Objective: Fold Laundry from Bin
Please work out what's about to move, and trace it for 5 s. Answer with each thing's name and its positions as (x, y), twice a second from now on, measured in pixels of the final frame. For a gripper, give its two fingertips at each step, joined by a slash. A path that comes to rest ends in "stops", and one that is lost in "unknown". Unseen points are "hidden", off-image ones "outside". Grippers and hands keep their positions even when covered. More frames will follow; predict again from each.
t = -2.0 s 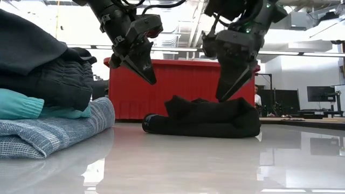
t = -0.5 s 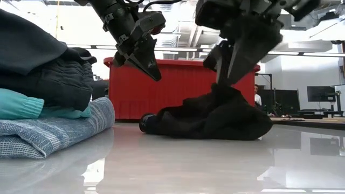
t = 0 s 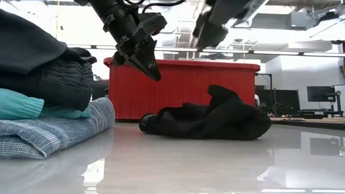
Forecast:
left gripper: (156, 81)/(161, 79) (156, 81)/(160, 79) (149, 57)/(153, 54) (142, 33)/(145, 30) (135, 8)/(138, 5) (133, 10)/(136, 6) (131, 12)/(134, 8) (129, 15)/(133, 11) (129, 16)/(132, 12) (128, 17)/(131, 13) (127, 18)/(130, 15)
right gripper: (197, 50)/(202, 49) (233, 103)/(238, 105) (230, 100)/(238, 103) (227, 97)/(239, 102) (224, 94)/(239, 101) (218, 104)/(231, 108) (213, 110)/(222, 112) (201, 100)/(205, 102) (186, 83)/(189, 85) (194, 77)/(204, 78) (202, 74)/(220, 74)

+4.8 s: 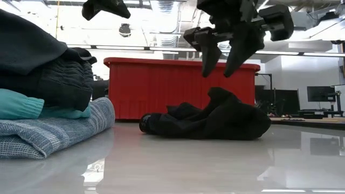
black garment: (214, 119) (206, 115) (198, 111) (191, 110) (186, 112) stops
left gripper: (127, 18)/(130, 15) (127, 19)/(130, 15) (127, 19)/(130, 16) (132, 14)/(135, 11) (137, 8)/(141, 5) outside outside outside outside outside outside
right gripper: (205, 77)/(226, 77) (197, 70)/(211, 71) (188, 64)/(196, 65) (181, 61)/(187, 62) (179, 64)/(186, 65) (188, 88)/(199, 91) (182, 100)/(196, 104) (169, 101)/(182, 105) (165, 104)/(176, 107) (172, 108)/(181, 110) (178, 108)/(183, 110)

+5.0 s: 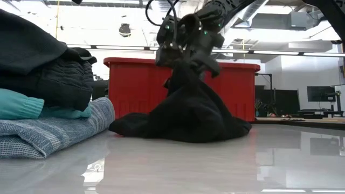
black garment: (188, 113) (188, 115) (203, 116) (212, 114) (212, 115) stops
left gripper: outside (127, 6)/(130, 4) (150, 27)/(154, 24) (175, 47)/(183, 41) (175, 46)/(183, 40) (176, 45)/(184, 39) (172, 46)/(179, 40) (168, 47)/(175, 42) (167, 48)/(174, 43) (166, 48)/(173, 44) (163, 52)/(171, 47)
right gripper: (178, 108)/(183, 110) (187, 107)/(191, 108) (206, 114)/(210, 115) (208, 98)/(211, 99) (212, 97)/(215, 99) (216, 97)/(220, 99) (210, 89)/(217, 88) (202, 84)/(212, 79) (200, 93)/(208, 91) (197, 102)/(204, 102) (190, 96)/(195, 98)

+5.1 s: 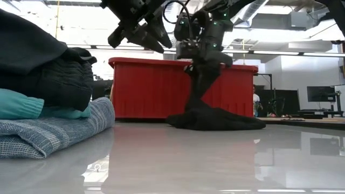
left gripper: (163, 53)/(171, 47) (192, 66)/(201, 63) (196, 73)/(205, 65) (197, 93)/(206, 88) (199, 110)/(207, 108) (202, 117)/(209, 115) (205, 114)/(209, 113) (214, 93)/(218, 92) (210, 102)/(217, 100) (205, 113)/(213, 111) (202, 118)/(208, 116)
right gripper: (191, 98)/(198, 99) (224, 69)/(229, 66) (271, 32)/(274, 31) outside outside outside outside outside outside outside outside

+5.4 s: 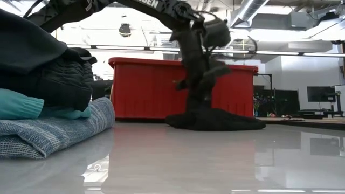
left gripper: (201, 118)/(205, 117) (201, 107)/(206, 106) (201, 95)/(208, 94) (196, 93)/(202, 93) (192, 106)/(195, 106) (187, 104)/(190, 104) (184, 100)/(187, 100) (183, 93)/(186, 93) (180, 100)/(183, 100) (177, 110)/(180, 110) (172, 114)/(175, 113)
right gripper: outside outside outside outside outside outside (297, 31)/(300, 37) (250, 74)/(252, 78) (232, 90)/(234, 93) (221, 99)/(223, 102) (215, 106)/(218, 108)

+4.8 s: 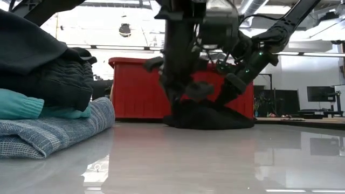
left gripper: (175, 115)/(178, 115) (167, 111)/(171, 110) (166, 82)/(170, 81) (199, 96)/(203, 94) (214, 93)/(218, 91) (212, 94)/(216, 92) (206, 105)/(210, 102) (199, 111)/(203, 109) (195, 111)/(199, 110) (204, 110)/(209, 108) (193, 113)/(198, 111)

